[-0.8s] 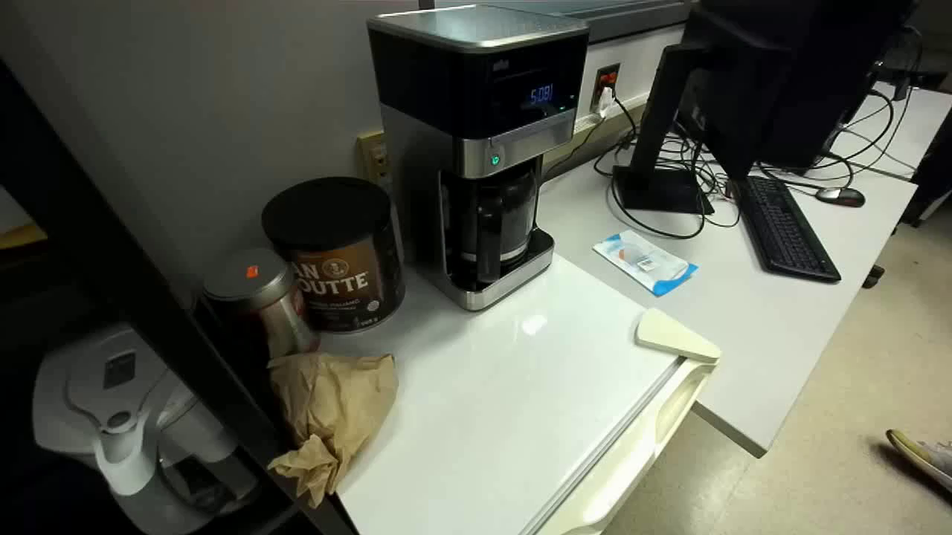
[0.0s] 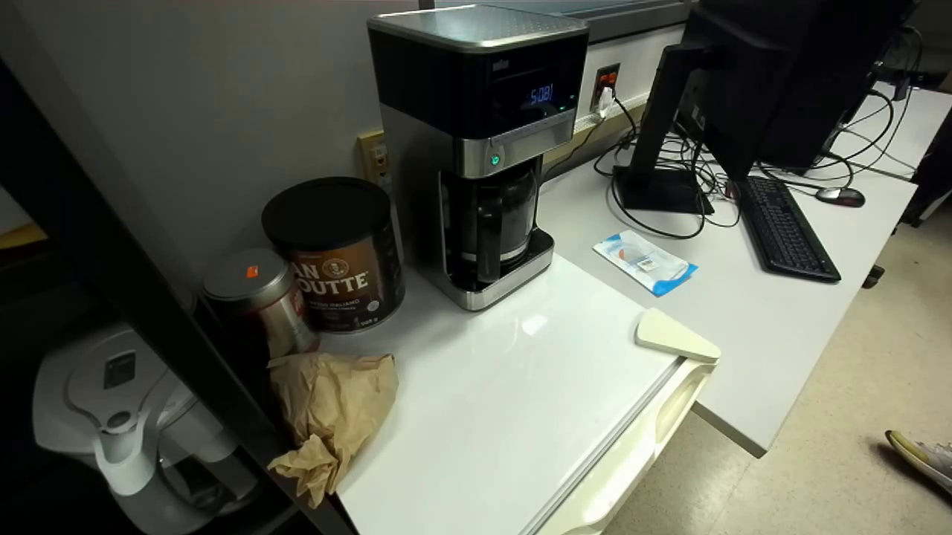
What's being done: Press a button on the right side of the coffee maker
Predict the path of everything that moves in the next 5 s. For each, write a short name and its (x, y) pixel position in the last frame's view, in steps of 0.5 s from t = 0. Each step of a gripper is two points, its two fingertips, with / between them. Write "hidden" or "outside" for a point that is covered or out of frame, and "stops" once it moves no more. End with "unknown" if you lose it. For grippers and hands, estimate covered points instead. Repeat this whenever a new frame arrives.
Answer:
gripper: outside outside outside outside (938, 40)/(933, 97) (895, 60)/(906, 131) (839, 72)/(851, 115) (793, 85)/(793, 86) (737, 101)/(737, 102) (687, 117)/(687, 118) (644, 124)/(644, 125)

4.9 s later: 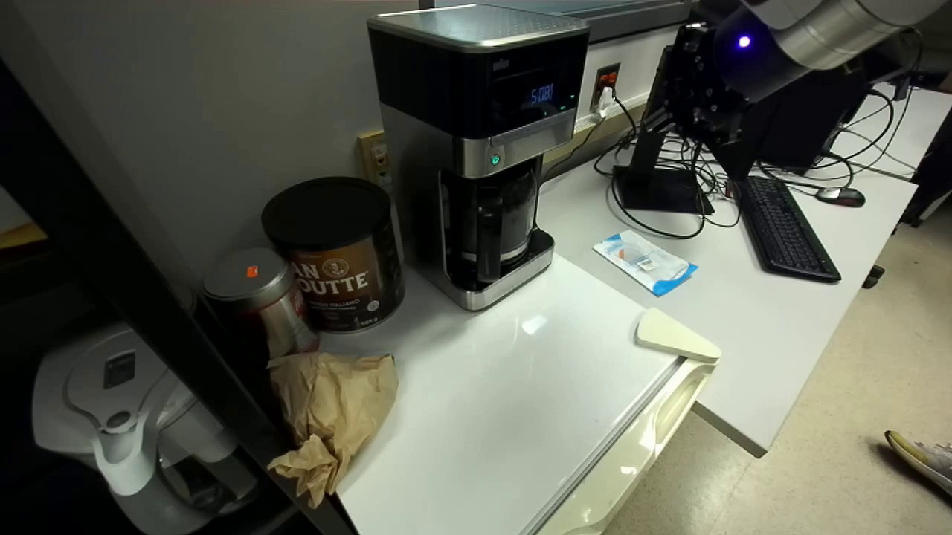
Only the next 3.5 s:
gripper: (649, 124)/(649, 125) (617, 120)/(618, 121) (595, 120)/(595, 121) (583, 123)/(583, 124) (573, 118)/(574, 119) (573, 118)/(573, 119) (572, 117)/(572, 118) (571, 126)/(571, 127)

